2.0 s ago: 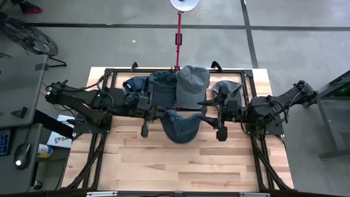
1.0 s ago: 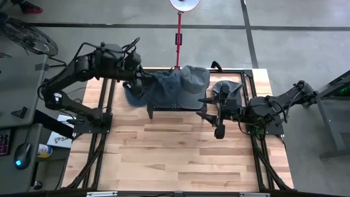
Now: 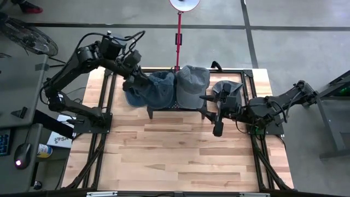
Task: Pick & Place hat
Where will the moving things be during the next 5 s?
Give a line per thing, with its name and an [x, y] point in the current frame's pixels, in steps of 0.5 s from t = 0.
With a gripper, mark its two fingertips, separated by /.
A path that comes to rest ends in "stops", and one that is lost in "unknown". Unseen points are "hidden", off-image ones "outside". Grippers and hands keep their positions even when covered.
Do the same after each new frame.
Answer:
blue denim cap: [157, 91] [159, 90] [160, 88] [161, 86] [162, 85] stops
robot's left gripper: [151, 83]/[151, 83] [154, 81]/[154, 81] [158, 75]/[158, 75] [158, 68]/[158, 68] [159, 63]/[159, 63] [161, 64]/[161, 64] [161, 65]/[161, 65] [161, 65]/[161, 66] [158, 61]/[162, 67] [146, 58]/[151, 64] [124, 73]/[129, 79]
robot's right gripper: [196, 109]/[199, 98] [196, 108]/[199, 97] [197, 107]/[200, 96] [197, 105]/[201, 95] [198, 101]/[203, 91] stops

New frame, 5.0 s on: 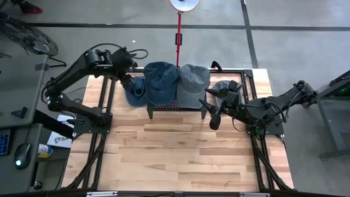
grey cap: [228, 96] [228, 96] [228, 96] [228, 96] [228, 96] [228, 96] [228, 96] [228, 95] [229, 97] [231, 112] [221, 129]
robot's left gripper: [124, 73]/[129, 79] [120, 83]/[126, 86] [125, 80]/[131, 83] [126, 80]/[131, 83] [126, 80]/[131, 83] [125, 80]/[131, 83] [125, 79]/[130, 83] [125, 79]/[130, 83] [125, 79]/[131, 83] [127, 80]/[133, 84] [130, 80]/[134, 84]
robot's right gripper: [199, 99]/[204, 90] [210, 92]/[217, 85] [221, 101]/[226, 94] [222, 116]/[228, 112] [219, 116]/[224, 111] [218, 113]/[222, 108] [218, 112]/[222, 107] [220, 110]/[222, 108] [225, 109]/[225, 109] [233, 114]/[233, 114] [243, 138]/[243, 138]

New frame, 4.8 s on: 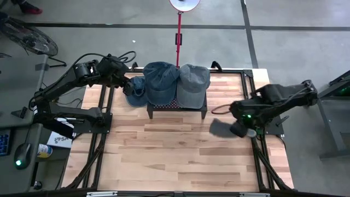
grey cap: [231, 127] [207, 131] [172, 105] [181, 98] [184, 102] [177, 98] [174, 84] [178, 77] [184, 82] [190, 91] [190, 87]
robot's left gripper: [130, 80]/[134, 84] [133, 79]/[137, 84] [143, 80]/[145, 86] [155, 68]/[152, 75] [172, 86]/[166, 94] [175, 89]/[167, 97] [173, 92]/[168, 96] [169, 95]/[169, 95] [172, 96]/[172, 96] [172, 100]/[171, 100] [170, 98]/[170, 98]
robot's right gripper: [238, 130]/[238, 129] [225, 136]/[225, 136] [202, 122]/[202, 122] [212, 118]/[212, 118] [217, 117]/[217, 116] [209, 108]/[208, 108] [203, 102]/[203, 102] [201, 99]/[200, 97] [208, 100]/[207, 92] [219, 96]/[218, 87] [220, 88]/[219, 77]

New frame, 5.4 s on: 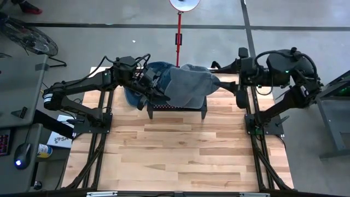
robot's left gripper: [170, 98]/[170, 98] [169, 99]/[169, 99] [170, 97]/[170, 98] [170, 97]/[170, 98] [166, 85]/[162, 93] [146, 74]/[143, 84] [145, 74]/[142, 83] [146, 73]/[143, 83] [146, 73]/[143, 83] stops
robot's right gripper: [213, 83]/[214, 72] [206, 90]/[207, 77] [206, 87]/[207, 80] [206, 80]/[206, 79] [208, 80]/[208, 80] [209, 83]/[209, 83] [199, 84]/[199, 84] [195, 80]/[195, 80] [194, 78]/[194, 78] [194, 74]/[194, 74] [192, 74]/[192, 74]

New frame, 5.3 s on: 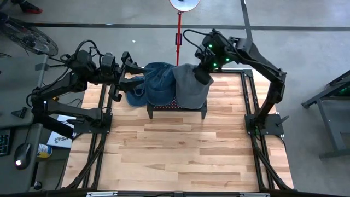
robot's left gripper: [146, 71]/[144, 80] [146, 71]/[144, 80] [146, 71]/[144, 80] [147, 72]/[145, 81] [139, 73]/[142, 80] [118, 75]/[125, 77] [119, 85]/[125, 85] [121, 95]/[126, 93] [124, 99]/[129, 97] [126, 97]/[129, 96] [129, 94]/[129, 94]
robot's right gripper: [193, 71]/[193, 71] [194, 70]/[194, 70] [194, 70]/[195, 68] [194, 71]/[198, 64] [208, 70]/[212, 62] [220, 76]/[225, 68] [220, 78]/[225, 70] [220, 77]/[225, 69] [220, 76]/[226, 68] stops

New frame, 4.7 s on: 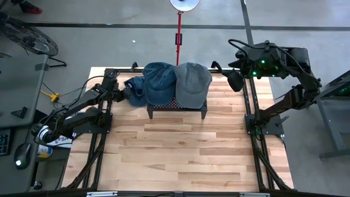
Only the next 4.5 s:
blue denim cap: [138, 91] [134, 81] [134, 76] [135, 72] [135, 74] [139, 86] [148, 114] [156, 129] [164, 141] [165, 139]
robot's left gripper: [128, 96]/[129, 96] [125, 89]/[125, 89] [108, 71]/[109, 71] [114, 68]/[114, 68] [121, 79]/[121, 80] [123, 86]/[122, 86] [135, 106]/[134, 106] [146, 128]/[146, 128] [154, 129]/[154, 129] [156, 128]/[155, 128]
robot's right gripper: [221, 74]/[227, 66] [221, 75]/[226, 67] [220, 75]/[226, 68] [215, 76]/[219, 67] [207, 84]/[207, 72] [186, 86]/[186, 71] [183, 91]/[182, 76] [186, 118]/[181, 104] [185, 138]/[178, 126] [181, 131]/[180, 128]

